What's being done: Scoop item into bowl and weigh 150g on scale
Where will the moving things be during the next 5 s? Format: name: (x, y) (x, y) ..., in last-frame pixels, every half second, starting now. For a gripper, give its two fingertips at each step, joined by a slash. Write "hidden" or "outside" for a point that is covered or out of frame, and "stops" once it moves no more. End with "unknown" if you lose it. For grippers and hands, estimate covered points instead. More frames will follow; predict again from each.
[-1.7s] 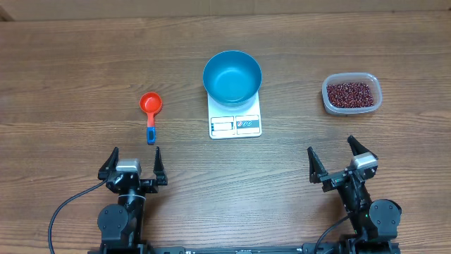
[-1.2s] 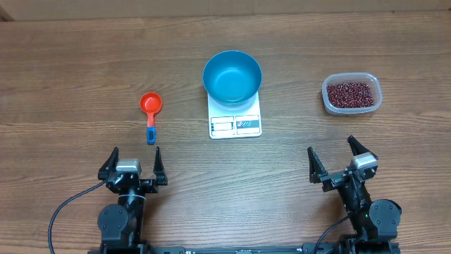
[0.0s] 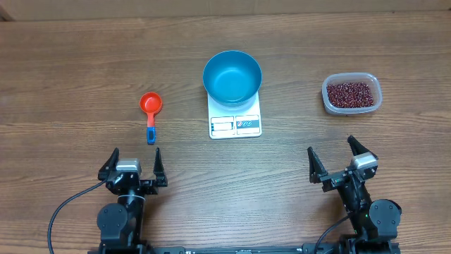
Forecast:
robot's left gripper: (119, 150)/(158, 150) (114, 157)/(154, 157) (107, 144)/(149, 143) (106, 113)/(147, 114) (113, 106)/(149, 107) (113, 104)/(147, 105) (120, 108)/(152, 110) (123, 109)/(153, 112) (135, 110)/(142, 111) (139, 112)/(139, 112) (136, 113)/(136, 113)

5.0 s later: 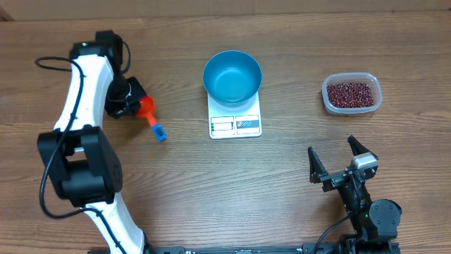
red measuring scoop with blue handle tip: (149, 115) (151, 106) (157, 97) (179, 101) (184, 102) (198, 101) (208, 98) (211, 99) (214, 94) (214, 94) (232, 92)
robot's left gripper: (136, 113)/(136, 113) (137, 108)/(137, 108) (140, 99)/(140, 99) (159, 100)/(159, 100) (160, 102)/(160, 102) (180, 106)/(180, 106) (186, 106)/(186, 105) (188, 106)/(189, 106) (188, 106)/(189, 106) (193, 100)/(193, 100) (211, 99)/(211, 99)
robot's right gripper: (312, 148)/(348, 138) (312, 148)/(348, 138) (312, 148)/(348, 138) (312, 148)/(348, 138) (312, 148)/(348, 138) (313, 147)/(349, 137) (328, 141)/(357, 132) (335, 131)/(361, 125) (315, 86)/(336, 86) (291, 80)/(296, 93) (259, 88)/(265, 98)

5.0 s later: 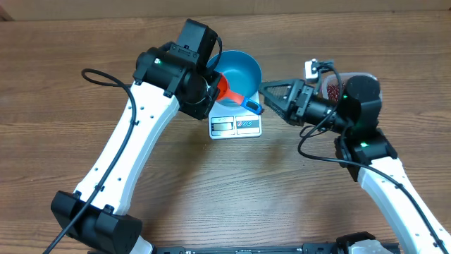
red measuring scoop with blue handle tip: (232, 92) (234, 88) (237, 86) (243, 85) (243, 85) (243, 86) (246, 89) (262, 94) (289, 95) (319, 95) (349, 95)
robot's left gripper: (211, 99)/(211, 99) (216, 93)/(216, 93) (224, 90)/(224, 90) (227, 91)/(227, 91) (226, 92)/(226, 92) (223, 96)/(225, 91) (211, 109)/(230, 74) (200, 95)/(229, 69) (195, 93)/(226, 69) (189, 86)/(223, 67) (191, 76)/(230, 70)
robot's right gripper: (259, 88)/(265, 98) (252, 92)/(258, 96) (254, 92)/(258, 95) (255, 93)/(257, 95) (255, 93)/(257, 94) (255, 94)/(255, 94) (256, 96)/(256, 96) (273, 97)/(273, 97) (300, 100)/(300, 100) (329, 105)/(329, 105) (351, 105)/(351, 105)

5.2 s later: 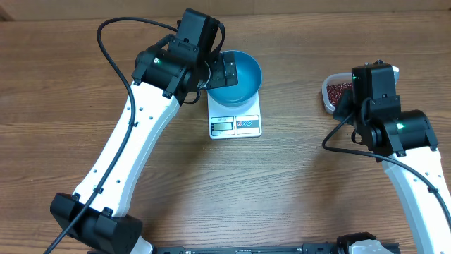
red measuring scoop with blue handle tip: (361, 95) (363, 91) (367, 87) (371, 86) (367, 87) stops
robot's left gripper: (191, 76)/(230, 70) (191, 77)/(229, 71) (210, 76)/(215, 75) (234, 81)/(234, 81) (239, 108)/(239, 108) (240, 111)/(240, 111) (242, 112)/(242, 113) (243, 117)/(243, 117) (241, 121)/(241, 121) stops
robot's right gripper: (355, 104)/(355, 104) (358, 95)/(358, 95) (367, 96)/(367, 97) (366, 95)/(366, 95) (363, 95)/(363, 95) stops

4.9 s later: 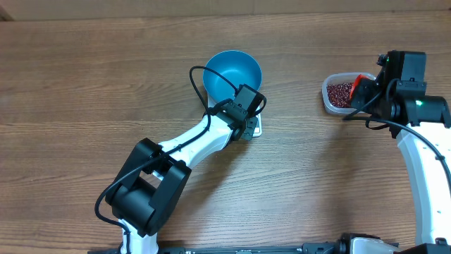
robot's left gripper: (240, 122)/(240, 122) (240, 122)/(240, 122) (239, 122)/(239, 122) (238, 124)/(238, 124) (240, 116)/(240, 116) (243, 112)/(243, 112) (241, 122)/(241, 122) (240, 124)/(240, 124) (239, 114)/(240, 115) (210, 109)/(244, 121) (188, 99)/(224, 112)

